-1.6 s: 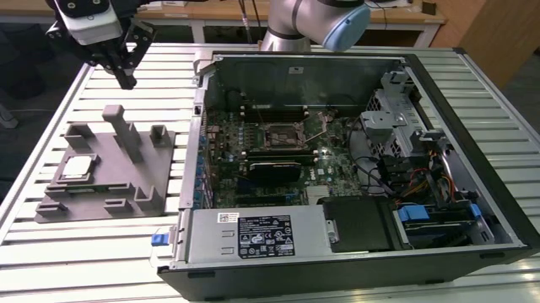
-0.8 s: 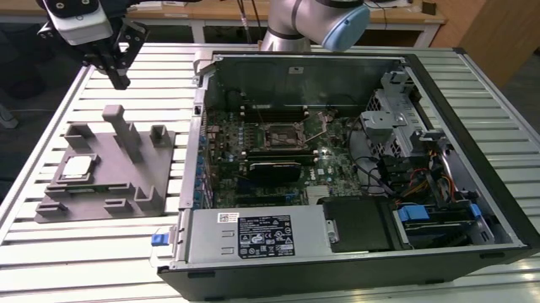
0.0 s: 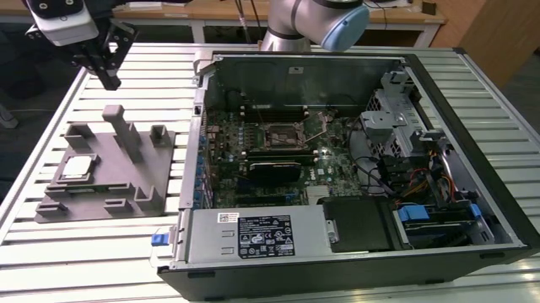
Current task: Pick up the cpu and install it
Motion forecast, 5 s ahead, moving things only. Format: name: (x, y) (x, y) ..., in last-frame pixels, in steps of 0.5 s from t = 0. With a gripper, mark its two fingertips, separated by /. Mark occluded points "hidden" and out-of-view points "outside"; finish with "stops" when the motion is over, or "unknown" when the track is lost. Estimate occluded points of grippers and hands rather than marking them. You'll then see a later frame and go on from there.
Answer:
gripper: (118, 95)/(118, 95) (113, 95)/(112, 95) (108, 95)/(108, 95) (103, 96)/(103, 96) (99, 96)/(99, 96) (94, 97)/(94, 97) (88, 99)/(87, 99) (82, 100)/(81, 100) (75, 100)/(75, 100) (68, 100)/(68, 100) (59, 101)/(59, 101)

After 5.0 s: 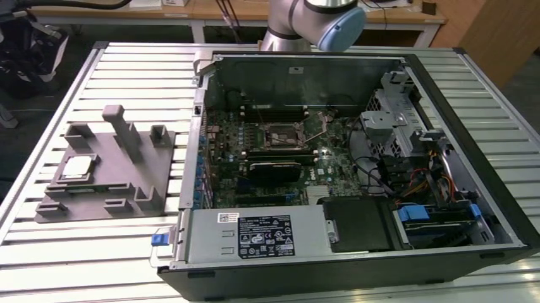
gripper: (59, 101)/(59, 101) (51, 101)/(51, 101) (44, 101)/(44, 101) (38, 101)/(38, 101) (34, 101)/(33, 101) (32, 102)/(32, 102) (33, 102)/(32, 102) (33, 103)/(33, 103) (34, 104)/(34, 104) (36, 106)/(34, 106) (44, 109)/(27, 109)

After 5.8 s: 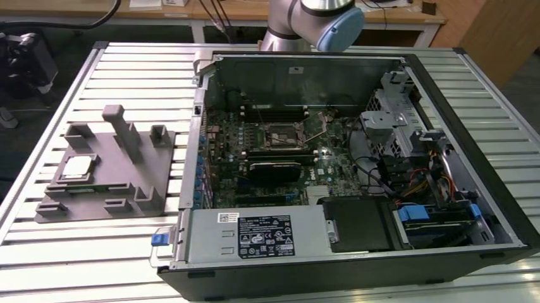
gripper: (54, 111)/(16, 112) (57, 113)/(15, 114) (58, 115)/(16, 116) (59, 116)/(17, 117) (60, 117)/(18, 118) (61, 118)/(19, 119) (62, 119)/(21, 120) (63, 120)/(22, 122) (64, 122)/(23, 123) stops

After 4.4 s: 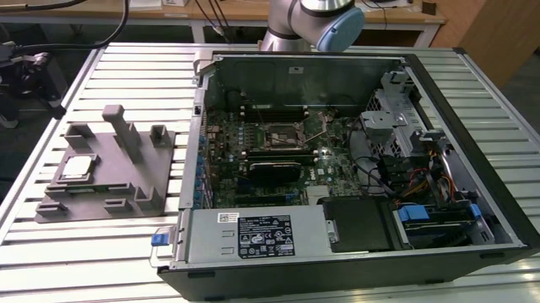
gripper: (65, 123)/(24, 124) (66, 124)/(25, 125) (66, 125)/(26, 126) (67, 126)/(27, 127) (68, 127)/(28, 128) (70, 129)/(30, 131) (72, 132)/(32, 134) (72, 134)/(33, 135) (73, 134)/(34, 136) stops

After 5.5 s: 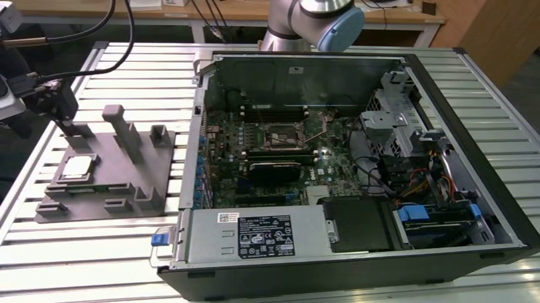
gripper: (76, 140)/(37, 142) (77, 142)/(39, 145) (79, 145)/(42, 147) (80, 146)/(43, 149) (81, 147)/(44, 150) (81, 149)/(44, 151) (82, 149)/(45, 152) (83, 150)/(46, 153) (83, 151)/(46, 154) stops

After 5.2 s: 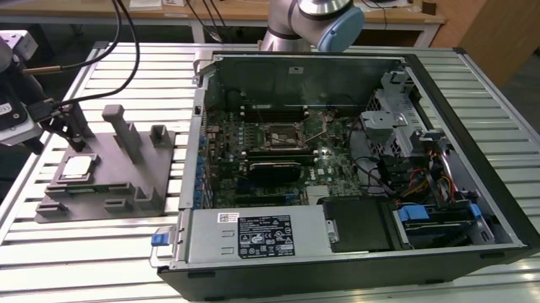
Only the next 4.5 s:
gripper: (84, 154)/(48, 156) (85, 155)/(49, 157) (85, 155)/(49, 158) (86, 156)/(50, 158) (86, 156)/(51, 159) (87, 157)/(51, 159) (87, 157)/(52, 160) (88, 158)/(53, 161) (89, 160)/(55, 162) (91, 163)/(57, 164)

